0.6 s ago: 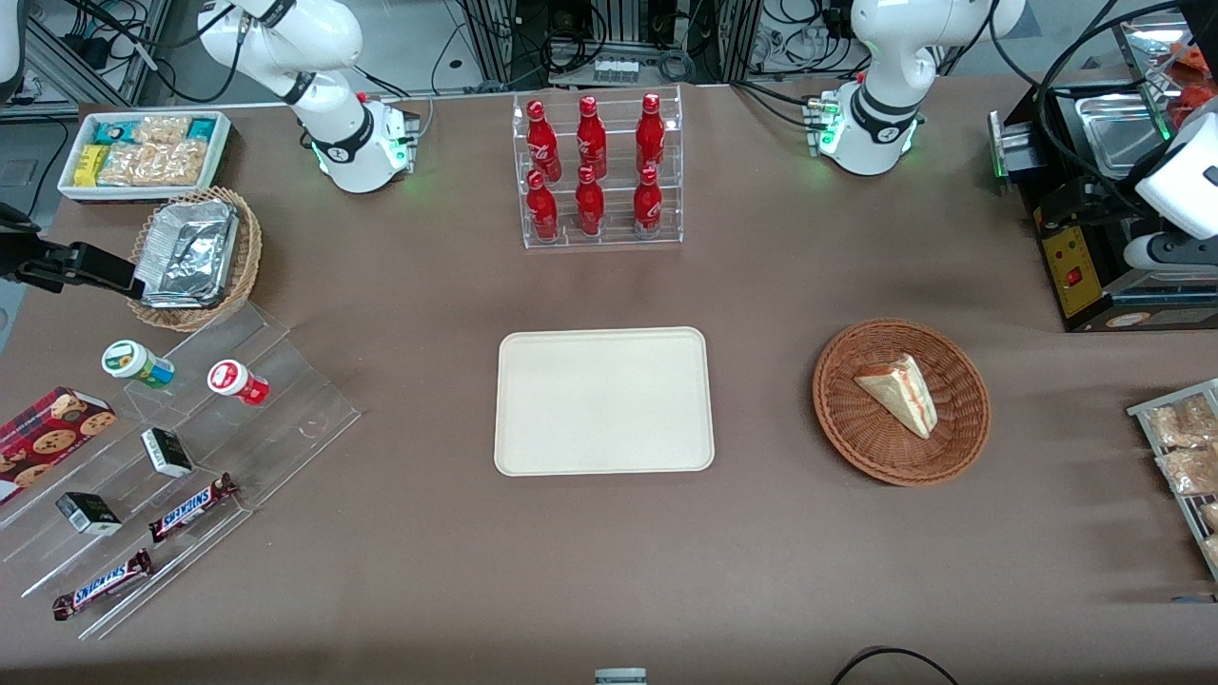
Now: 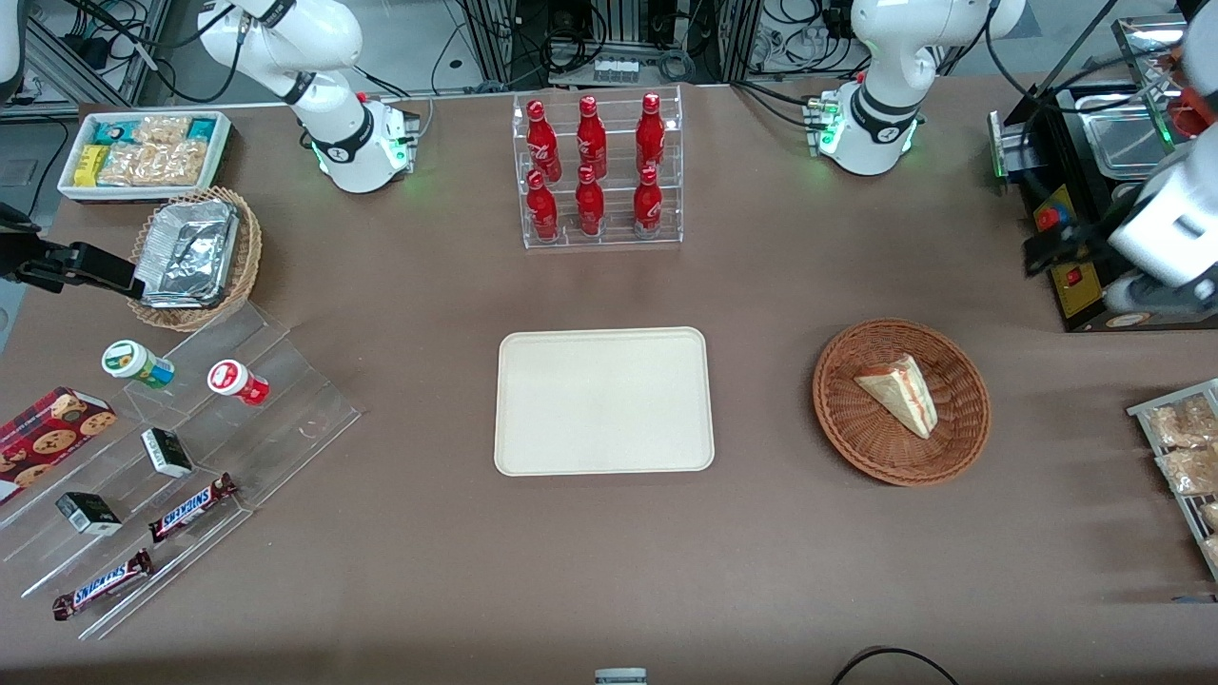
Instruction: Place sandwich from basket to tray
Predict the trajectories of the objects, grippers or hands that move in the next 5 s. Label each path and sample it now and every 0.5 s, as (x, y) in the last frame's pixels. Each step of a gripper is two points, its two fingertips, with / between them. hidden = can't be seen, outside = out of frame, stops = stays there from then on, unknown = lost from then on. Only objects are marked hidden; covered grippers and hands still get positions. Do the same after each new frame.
triangular sandwich: (900, 392) (900, 395) (900, 398) (900, 397) (899, 396) (847, 366) (721, 351) (635, 367) (602, 389) stops
gripper: (1029, 270)/(1108, 269) (927, 364)/(977, 334) (891, 382)/(927, 348) (885, 393)/(916, 360) (892, 388)/(902, 375) (863, 334)/(871, 328) (702, 305)/(711, 301) (600, 339)/(609, 338) (593, 374)/(601, 373) (579, 374)/(613, 371) (630, 326)/(693, 309)

